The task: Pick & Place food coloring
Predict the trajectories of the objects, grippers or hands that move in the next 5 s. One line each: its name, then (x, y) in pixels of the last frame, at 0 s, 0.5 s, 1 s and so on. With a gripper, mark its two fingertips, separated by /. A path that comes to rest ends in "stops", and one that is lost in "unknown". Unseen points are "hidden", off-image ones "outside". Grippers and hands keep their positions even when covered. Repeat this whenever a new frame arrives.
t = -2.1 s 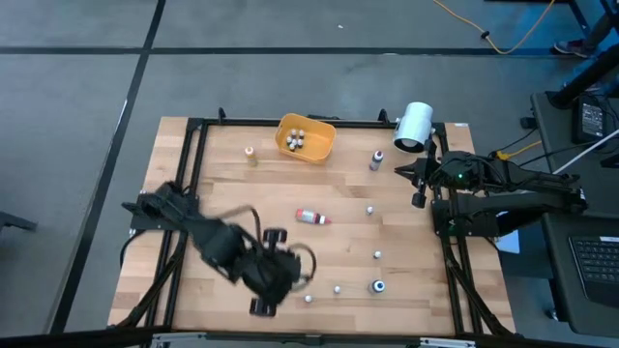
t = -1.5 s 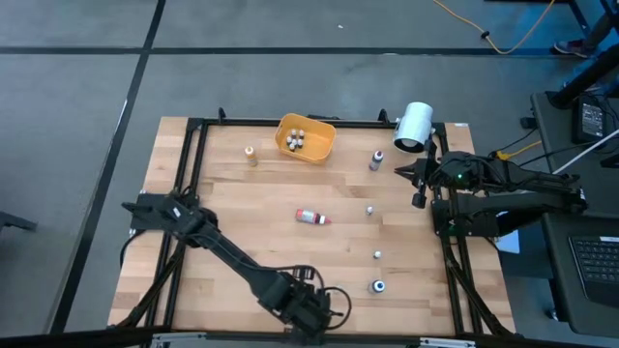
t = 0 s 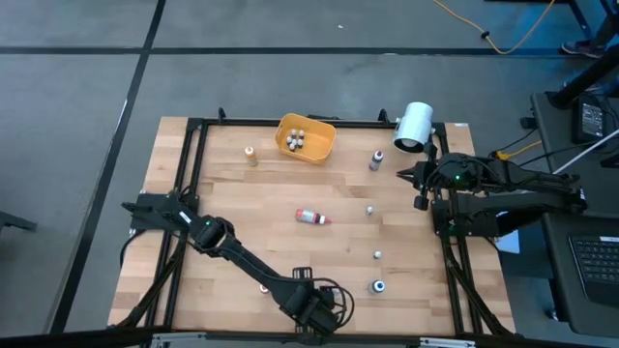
robot's left gripper: (309, 291)/(310, 309) (309, 290)/(310, 305) (309, 296)/(309, 301) (305, 277)/(305, 282) (293, 226)/(294, 231) (300, 167)/(302, 172) (304, 121)/(306, 125) (310, 123)/(312, 126) (309, 131)/(310, 134) (307, 137)/(309, 140) (307, 135)/(308, 138)

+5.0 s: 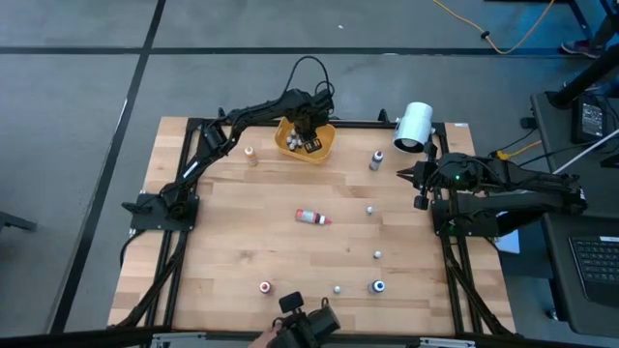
robot's left gripper: (307, 135)/(308, 138) (306, 139)/(308, 142) (306, 137)/(308, 143) (313, 127)/(316, 134) (328, 134)/(330, 142) (330, 173)/(330, 183) (276, 150)/(277, 159) (264, 150)/(266, 159) (265, 153)/(266, 162) (264, 158)/(266, 168) (264, 158)/(266, 167)
robot's right gripper: (397, 175)/(397, 173) (397, 175)/(397, 173) (397, 175)/(397, 173) (397, 175)/(397, 173) (392, 177)/(392, 175) (384, 182)/(384, 180) (382, 183)/(382, 181) (372, 198)/(372, 189) (366, 213)/(368, 197) stops

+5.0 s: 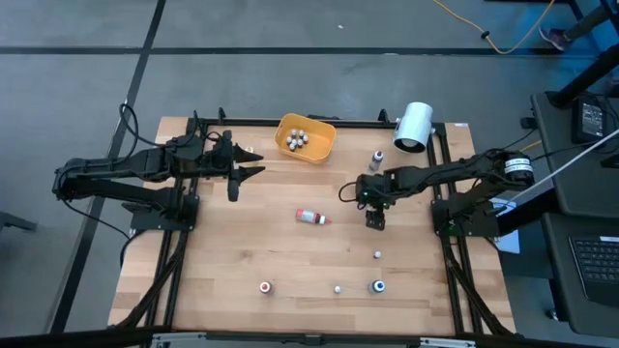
small white-capped food coloring bottle: (369, 210) hidden hidden (358, 193) (353, 148) (350, 134) (319, 130) hidden hidden hidden hidden
robot's right gripper: (366, 216)/(368, 202) (367, 215)/(369, 206) (368, 213)/(369, 210) (355, 199)/(355, 195) (357, 149)/(357, 145) (350, 139)/(350, 134) (316, 131)/(315, 126) (303, 142)/(302, 138) (300, 147)/(300, 143) stops

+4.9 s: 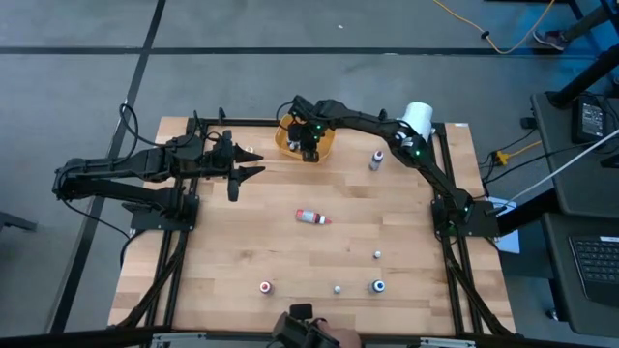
robot's right gripper: (300, 150)/(300, 146) (299, 151)/(299, 147) (300, 152)/(299, 146) (304, 150)/(305, 144) (321, 152)/(321, 147) (345, 157)/(344, 153) (386, 206)/(385, 202) (387, 235)/(387, 231) (384, 254)/(385, 243) (380, 261)/(381, 247) (376, 259)/(377, 246)

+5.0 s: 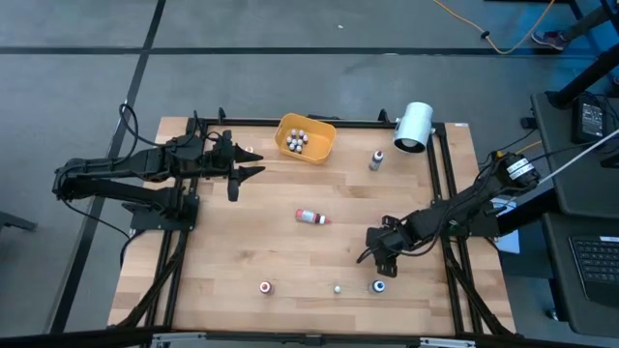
small white-capped food coloring bottle: hidden hidden hidden (354, 217) (345, 155) (322, 126) hidden hidden hidden hidden hidden
robot's right gripper: (376, 259)/(377, 246) (377, 257)/(378, 252) (373, 257)/(373, 253) (355, 220)/(355, 215) (344, 158)/(345, 155) (322, 126)/(323, 123) (315, 129)/(316, 126) (311, 133)/(312, 130) (310, 137)/(311, 134) stops

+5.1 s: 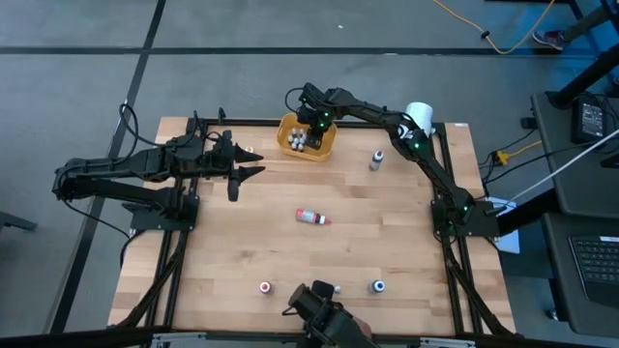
robot's right gripper: (309, 138)/(311, 134) (309, 137)/(311, 132) (315, 126)/(317, 120) (331, 145)/(331, 140) (364, 194)/(361, 188) (364, 241)/(359, 235) (358, 266)/(353, 260) (350, 294)/(340, 284) (344, 297)/(332, 286) stops

